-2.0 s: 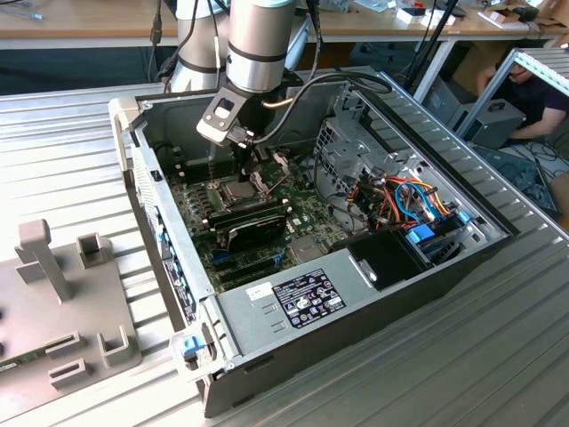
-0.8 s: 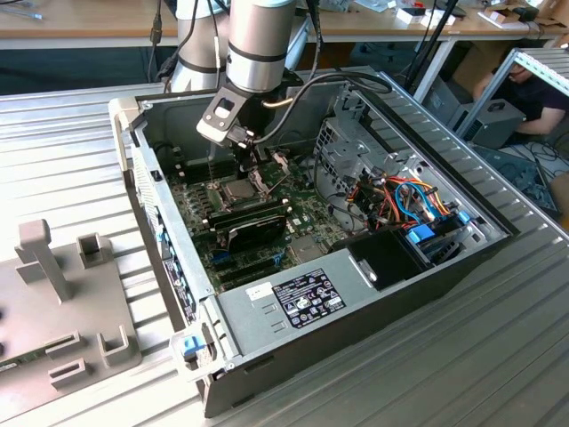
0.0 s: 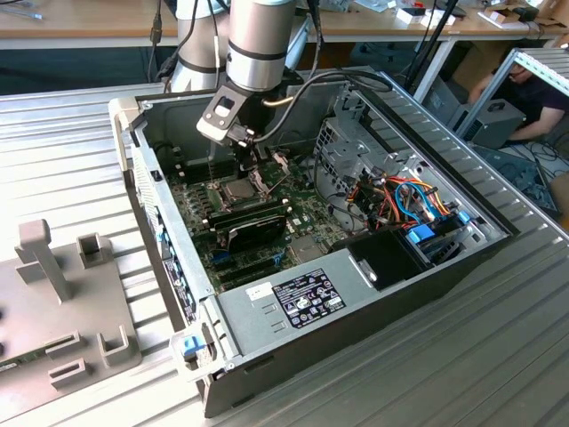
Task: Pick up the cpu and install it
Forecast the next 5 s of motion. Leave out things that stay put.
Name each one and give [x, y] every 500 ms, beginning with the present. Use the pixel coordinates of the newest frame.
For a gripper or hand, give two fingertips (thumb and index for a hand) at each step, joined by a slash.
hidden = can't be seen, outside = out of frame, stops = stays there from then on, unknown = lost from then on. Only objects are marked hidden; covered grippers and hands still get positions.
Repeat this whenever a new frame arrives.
gripper: [243, 173]/[243, 173] [244, 171]/[244, 171] [244, 169]/[244, 169] [244, 169]/[244, 169] [245, 169]/[245, 169] [247, 168]/[247, 168] [252, 167]/[251, 167] [252, 167]/[252, 166] [252, 164]/[252, 163] stops

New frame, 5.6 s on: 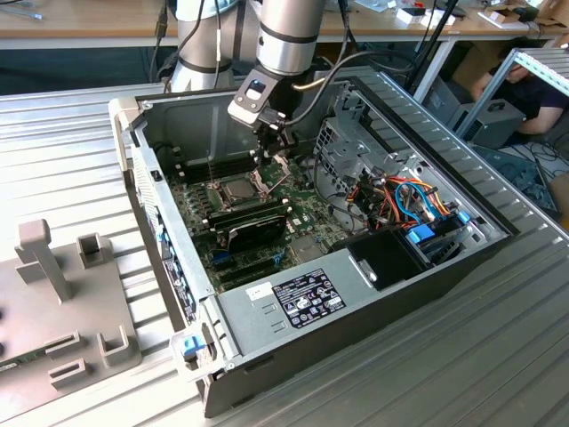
gripper: [265, 160]/[265, 160] [271, 159]/[271, 159] [273, 159]/[273, 158] [273, 157]/[273, 157] [278, 156]/[278, 156] [283, 155]/[283, 155] [291, 153]/[291, 153] stops

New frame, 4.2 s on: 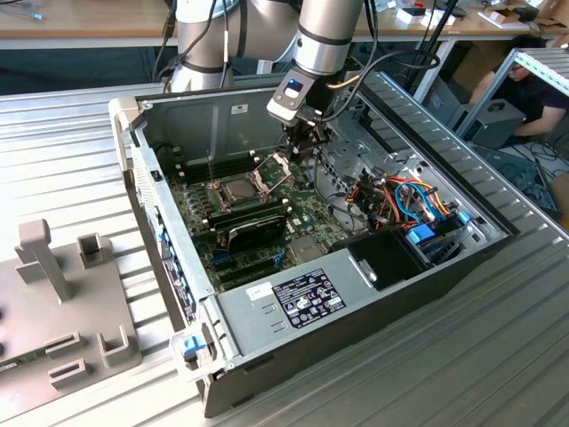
hand on the left: outside outside outside outside outside outside outside [474, 99]/[468, 101] [480, 94]/[475, 96] [485, 91]/[481, 93] outside
hand on the right: outside outside [512, 96]/[506, 99] [513, 96]/[507, 99] [514, 95]/[508, 99] [515, 95]/[509, 99] [516, 94]/[510, 99] [536, 104]/[530, 110] [550, 97]/[547, 102] [555, 93]/[551, 98] outside
gripper: [294, 156]/[294, 155] [295, 155]/[295, 154] [295, 153]/[295, 153] [296, 155]/[296, 155] [296, 158]/[295, 158] [295, 159]/[295, 158] [294, 159]/[294, 159] [291, 160]/[291, 160] [286, 161]/[286, 161] [279, 163]/[279, 163] [273, 164]/[273, 164]

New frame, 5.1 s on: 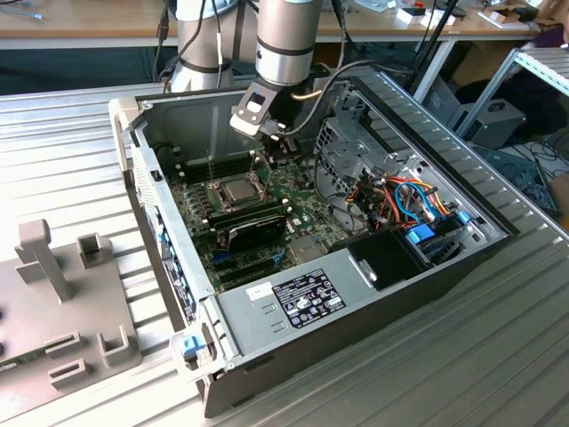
metal CPU socket load plate: [259, 171] [256, 171] [254, 171] [251, 172] [249, 173] [245, 175] [244, 176] [244, 177] [243, 179] stops
hand on the left: outside outside outside [559, 40]/[565, 43] [547, 34]/[555, 35] outside [515, 86]/[510, 90] [509, 98]/[503, 103] stops
hand on the right: outside outside outside outside outside outside outside [536, 104]/[530, 109] [518, 104]/[513, 109] stops
gripper: [272, 164]/[271, 164] [266, 166]/[265, 166] [263, 166]/[263, 166] [263, 166]/[263, 166] [257, 168]/[257, 168] [250, 172]/[250, 171] [249, 173]/[249, 172] [245, 174]/[245, 174] [238, 176]/[238, 176] [237, 176]/[237, 176] [231, 179]/[231, 179]

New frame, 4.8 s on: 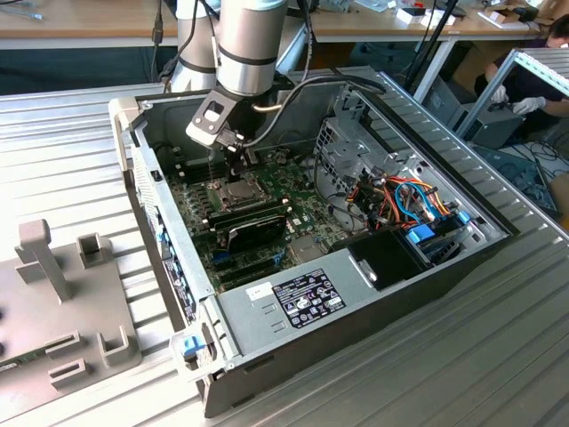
gripper: [234, 177]/[234, 177] [226, 181]/[226, 181] [226, 181]/[225, 181] [225, 185]/[225, 185] stops

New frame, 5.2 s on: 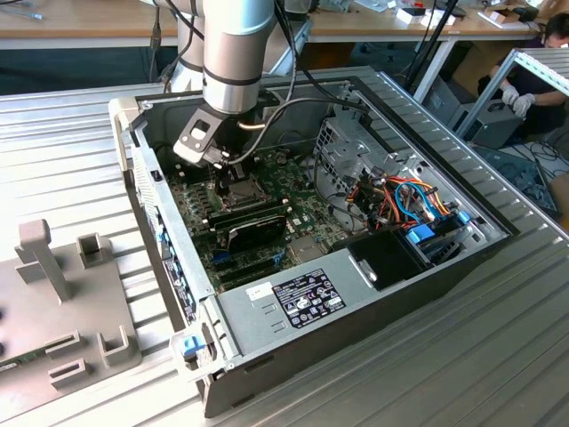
gripper: [224, 189]/[224, 189] [224, 190]/[224, 189] [224, 190]/[224, 189] [224, 190]/[224, 190] [224, 189]/[224, 188] [225, 181]/[225, 181] [227, 180]/[227, 180] [233, 179]/[233, 178] [236, 178]/[235, 178] [239, 177]/[238, 177] [239, 175]/[239, 175]

